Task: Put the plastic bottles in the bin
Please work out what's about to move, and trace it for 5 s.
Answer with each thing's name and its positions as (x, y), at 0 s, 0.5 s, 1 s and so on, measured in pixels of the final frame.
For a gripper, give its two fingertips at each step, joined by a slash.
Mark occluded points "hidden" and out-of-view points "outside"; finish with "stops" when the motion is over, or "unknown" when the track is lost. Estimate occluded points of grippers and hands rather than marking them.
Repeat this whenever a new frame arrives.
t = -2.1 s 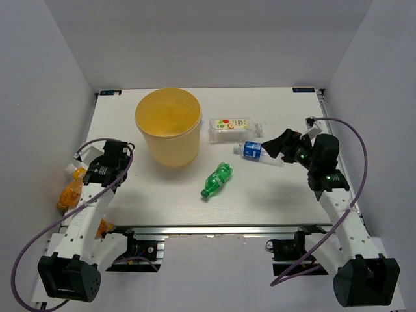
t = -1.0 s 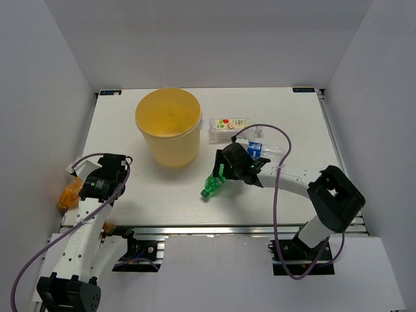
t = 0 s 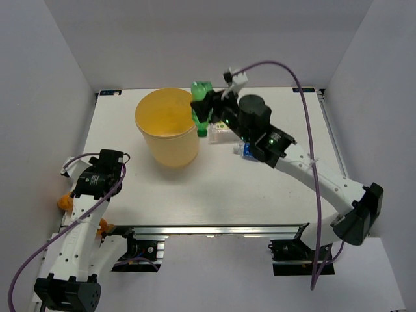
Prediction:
green bottle: (202, 107) (174, 107) (182, 135) hidden hidden hidden hidden hidden hidden hidden hidden
small orange bottle: (98, 228) (98, 228) (98, 228) (98, 228) (98, 228) (98, 228) hidden hidden hidden (121, 102) (144, 114)
robot's left gripper: (95, 198)/(107, 176) (98, 201)/(107, 178) (110, 217)/(113, 194) (108, 219)/(107, 196) (98, 225)/(98, 203) (98, 230)/(101, 212) (95, 237)/(95, 220) (96, 234)/(98, 220) (94, 171)/(99, 153) (131, 89)/(142, 77) (153, 88)/(171, 77)
robot's right gripper: (192, 102)/(206, 98) (157, 101)/(176, 91) (188, 99)/(208, 88) (210, 109)/(227, 102) (208, 117)/(225, 111) (209, 121)/(225, 116) (214, 117)/(230, 114) (215, 119)/(231, 117) (229, 122)/(246, 120) (241, 136)/(260, 133) (252, 142)/(269, 129)

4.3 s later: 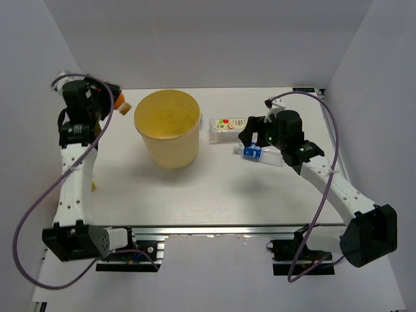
small orange bottle: (114, 99) (136, 110) (159, 121) (174, 129) stops
blue-label bottle with white cap: (259, 153) (259, 153) (259, 153) (258, 146) (248, 143) (241, 146) (215, 102) (184, 104) (163, 133) stops
square bottle with fruit label: (234, 129) (234, 129) (234, 129) (234, 129) (230, 111) (233, 107) stops
robot's left gripper: (109, 101)/(118, 86) (156, 86)/(170, 77) (151, 88)/(171, 77) (131, 106)/(151, 93) (105, 146)/(121, 127) (94, 165)/(111, 145) (102, 173)/(118, 153) (101, 181)/(112, 160) (89, 167)/(100, 146) (68, 167)/(78, 148) (68, 174)/(78, 157)
robot's right gripper: (239, 135)/(257, 132) (250, 140)/(269, 130) (252, 144)/(264, 127) (258, 149)/(266, 139) (249, 152)/(257, 143) (243, 162)/(251, 153) (234, 119)/(243, 110) (171, 111)/(183, 96) (186, 126)/(199, 110) (235, 134)/(254, 125) (240, 134)/(259, 129)

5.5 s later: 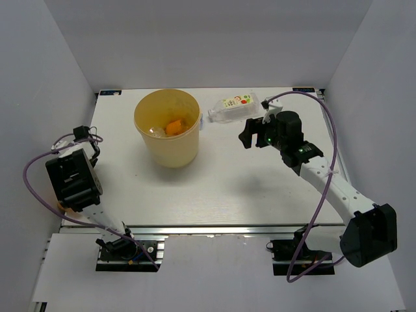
clear bottle with yellow cap: hidden (89, 131) (139, 118) (163, 116) (161, 122) stops
rounded orange bottle: (73, 206) (73, 206) hidden (73, 206) (73, 206) hidden hidden (90, 159) (144, 99) (162, 100) (164, 122)
robot's left gripper: (78, 183)/(86, 171) (87, 148)/(94, 135) (155, 87)/(169, 77) (123, 112)/(142, 96) (63, 198)/(66, 176) (70, 215)/(68, 193) (73, 214)/(70, 197) (88, 177)/(90, 160) (135, 109)/(145, 100) (157, 112)/(171, 106) (150, 109)/(170, 101)
robot's right gripper: (240, 135)/(258, 130) (244, 138)/(263, 133) (249, 141)/(269, 136) (252, 141)/(271, 136) (248, 143)/(267, 138) (244, 147)/(261, 142) (245, 146)/(263, 140) (246, 145)/(264, 139) (243, 147)/(260, 139) (238, 137)/(254, 126) (230, 117)/(243, 102)

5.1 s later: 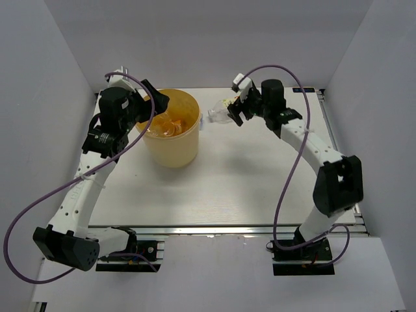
blue-label bottle with white cap: (160, 134) (159, 134) (153, 135) stops
rounded orange bottle: (164, 126) (169, 131) (166, 134) stops
blue-label bottle with blue cap: (195, 121) (195, 121) (195, 121) (194, 121) (191, 121) (190, 69) (160, 98) (161, 113) stops
square bottle with fruit label: (235, 108) (235, 108) (235, 108) (234, 107) (234, 107) (233, 106) (233, 106) hidden (233, 106) (233, 106) (224, 97)
robot's left gripper: (148, 106)/(168, 98) (128, 103)/(146, 90) (124, 113)/(141, 100) (123, 114)/(141, 102) (120, 114)/(138, 102) (115, 111)/(133, 97) (108, 128)/(124, 111) (105, 131)/(121, 114) (106, 135)/(123, 117) stops
robot's right gripper: (228, 114)/(240, 98) (207, 105)/(217, 93) (182, 112)/(192, 103) (185, 117)/(196, 109) (193, 126)/(199, 119) (199, 85)/(208, 77) (167, 109)/(176, 93) (179, 112)/(192, 94) (239, 109)/(256, 100) (239, 125)/(254, 118) (240, 117)/(247, 113)

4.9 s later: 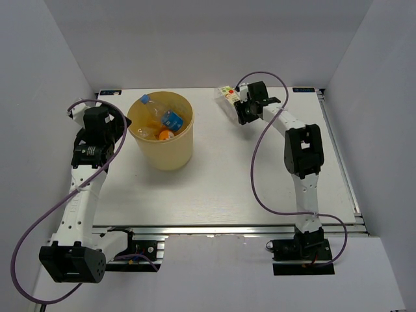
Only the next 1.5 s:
blue-label bottle with blue cap: (162, 114) (162, 114) (169, 108) (171, 107)
square bottle with fruit label: (232, 105) (188, 61) (158, 117) (161, 119)
robot's left gripper: (108, 136)/(124, 118) (104, 136)/(120, 118) (99, 143)/(114, 123) (100, 142)/(115, 122)
robot's right gripper: (240, 121)/(248, 118) (208, 93)/(215, 85) (184, 126)/(194, 107) (197, 105)/(212, 87)

